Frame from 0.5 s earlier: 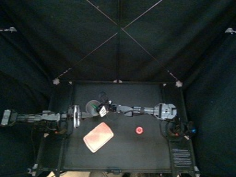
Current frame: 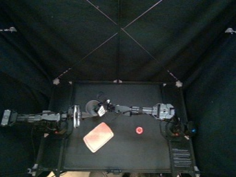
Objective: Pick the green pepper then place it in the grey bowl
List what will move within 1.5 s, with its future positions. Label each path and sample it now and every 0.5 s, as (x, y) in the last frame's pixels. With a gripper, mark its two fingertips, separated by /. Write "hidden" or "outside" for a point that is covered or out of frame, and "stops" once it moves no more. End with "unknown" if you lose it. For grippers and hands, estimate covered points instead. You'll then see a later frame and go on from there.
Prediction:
right gripper: (95, 106)/(93, 112) (103, 106)/(101, 112) (112, 108)/(111, 114) (122, 111)/(122, 117)

